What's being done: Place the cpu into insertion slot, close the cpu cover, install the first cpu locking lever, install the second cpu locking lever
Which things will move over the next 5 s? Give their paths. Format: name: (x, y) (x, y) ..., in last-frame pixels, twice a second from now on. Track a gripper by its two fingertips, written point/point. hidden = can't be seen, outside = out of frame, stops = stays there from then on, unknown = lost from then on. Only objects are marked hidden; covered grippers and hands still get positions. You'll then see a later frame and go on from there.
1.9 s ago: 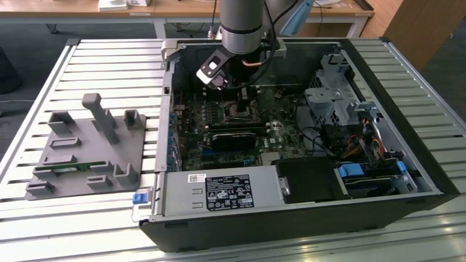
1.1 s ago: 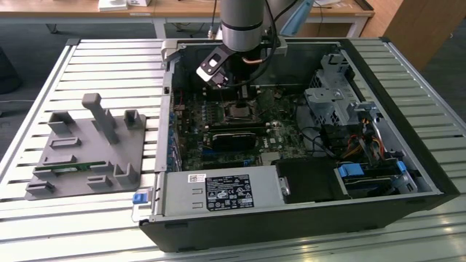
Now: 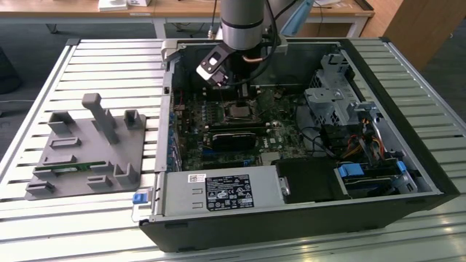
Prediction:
gripper: (241, 112)/(241, 112) (241, 111)/(241, 111) (241, 110)/(241, 110) (241, 109)/(241, 109) (242, 107)/(242, 107) (242, 102)/(242, 102) (242, 97)/(242, 97) (243, 100)/(243, 99) (244, 101)/(244, 100) (248, 100)/(248, 100) (248, 99)/(248, 98)

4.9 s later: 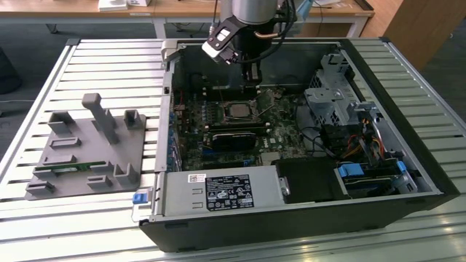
gripper: (248, 99)/(248, 99) (248, 99)/(248, 98) (251, 99)/(251, 98) (253, 98)/(253, 98) (254, 98)/(254, 98) (257, 98)/(256, 98) (260, 99)/(260, 99) (264, 99)/(264, 99) (267, 99)/(267, 99) stops

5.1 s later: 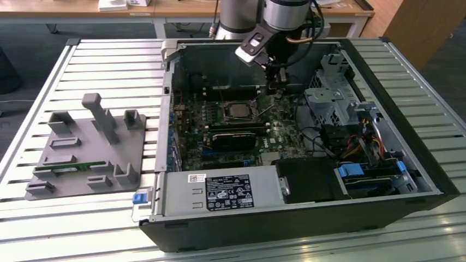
gripper: (270, 99)/(270, 99) (271, 99)/(271, 99) (274, 99)/(274, 99) (276, 99)/(276, 99) (278, 99)/(278, 99) (280, 99)/(280, 99) (281, 100)/(281, 100) (281, 102)/(281, 102) (280, 102)/(280, 102) (278, 102)/(277, 102) (275, 103)/(275, 103)

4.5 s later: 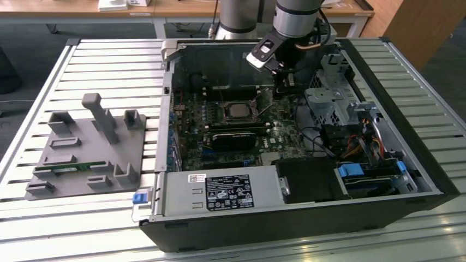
gripper: (278, 102)/(277, 102) (275, 103)/(275, 103) (273, 103)/(273, 103) (271, 103)/(271, 103) (269, 103)/(269, 103) (268, 103)/(268, 103) (266, 103)/(266, 103) (265, 103)/(265, 103) stops

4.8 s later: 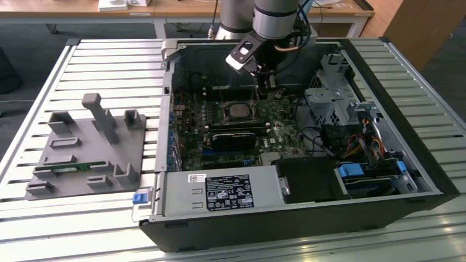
metal CPU locking lever: (258, 104) (257, 104) (256, 105) (256, 105) (254, 105) (253, 106) (252, 107) (250, 108) (249, 109) (247, 110) (246, 111)
gripper: (262, 104)/(262, 104) (261, 104)/(261, 104) (261, 105)/(261, 104) (260, 105)/(260, 105) (256, 106)/(256, 106) (255, 108)/(255, 108) (253, 109)/(253, 109) (250, 111)/(250, 110) (248, 112)/(248, 111) (245, 112)/(245, 112) (242, 114)/(242, 113)

